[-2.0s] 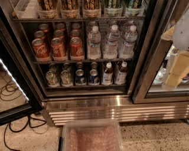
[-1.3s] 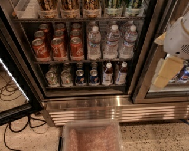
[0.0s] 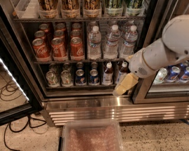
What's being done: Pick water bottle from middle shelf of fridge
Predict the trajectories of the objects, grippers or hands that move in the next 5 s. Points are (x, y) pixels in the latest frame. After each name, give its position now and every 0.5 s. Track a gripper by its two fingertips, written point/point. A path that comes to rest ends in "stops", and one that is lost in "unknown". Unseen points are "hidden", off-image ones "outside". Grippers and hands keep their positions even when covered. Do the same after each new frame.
robot gripper with yellow fingers: (115, 94)/(126, 59) (99, 94)/(118, 61) (87, 90)/(113, 60) (87, 87)/(114, 57) (86, 84)/(115, 54) (80, 85)/(110, 56) (76, 81)/(106, 52) (76, 71)/(110, 47) (78, 63)/(115, 47) (78, 64)/(115, 47) (81, 60)/(109, 47)

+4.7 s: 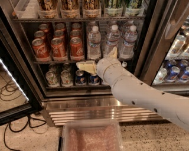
robot gripper with yellow fingers: (77, 64)/(115, 47) (82, 58)/(106, 47) (84, 56)/(104, 47) (83, 55)/(104, 46) (80, 53)/(104, 44) (81, 50)/(102, 43) (83, 49)/(104, 42) (84, 49)/(103, 42) (86, 48)/(102, 42) (88, 47)/(101, 43) (89, 48)/(102, 43)

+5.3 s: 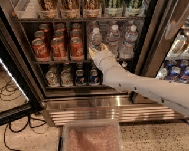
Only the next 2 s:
clear water bottle with white cap: (95, 44) (97, 45) (98, 47) (96, 40) (92, 46)
robot gripper with yellow fingers: (89, 48)/(102, 44) (91, 49)/(105, 45) (93, 50)/(108, 46) (90, 43)/(105, 39) (86, 50)/(102, 45)

